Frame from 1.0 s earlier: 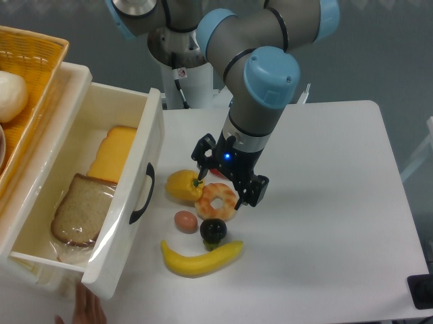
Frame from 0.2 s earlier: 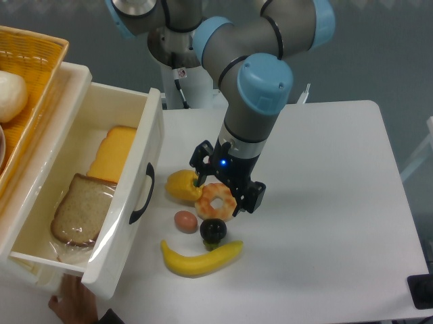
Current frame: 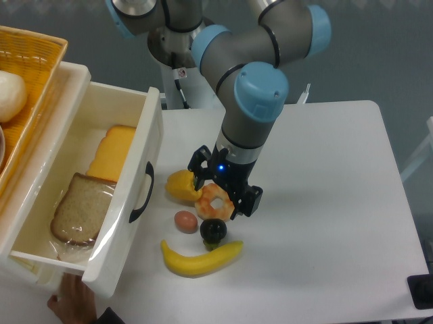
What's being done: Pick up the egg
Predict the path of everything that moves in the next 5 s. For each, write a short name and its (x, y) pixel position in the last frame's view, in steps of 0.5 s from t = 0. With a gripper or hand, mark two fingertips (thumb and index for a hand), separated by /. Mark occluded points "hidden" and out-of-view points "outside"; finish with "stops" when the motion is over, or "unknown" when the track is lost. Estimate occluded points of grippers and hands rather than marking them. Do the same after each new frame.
white drawer unit: (78, 181) (70, 176) stops
wrapped bread slice: (82, 210) (76, 205) stops
orange toast slice: (114, 153) (104, 148) stops
orange wicker basket: (25, 98) (18, 92) stops
human hand: (51, 297)/(66, 270) (50, 295)/(63, 265) (58, 309)/(69, 268) outside outside outside outside outside outside outside outside
gripper: (232, 215)/(200, 189) (222, 226)/(192, 199) (204, 234)/(185, 202) (195, 233)/(184, 199) (188, 235)/(180, 201) (186, 236)/(179, 202) (185, 233)/(179, 205) (184, 230)/(179, 209) (184, 231)/(179, 210) (187, 238)/(180, 204) (186, 235)/(181, 208)

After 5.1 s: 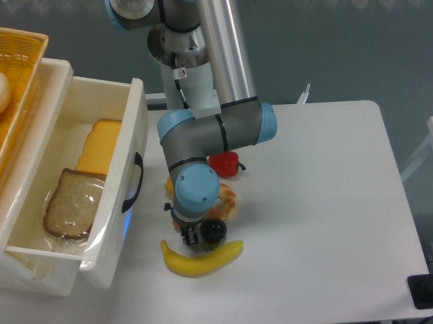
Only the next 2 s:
brown egg: (185, 223) (186, 223) (189, 223) (197, 217) (203, 212)
gripper: (186, 234)/(181, 210) (185, 230)/(183, 218) (187, 229)/(185, 221) (196, 225)/(194, 217) (205, 215)/(202, 207)

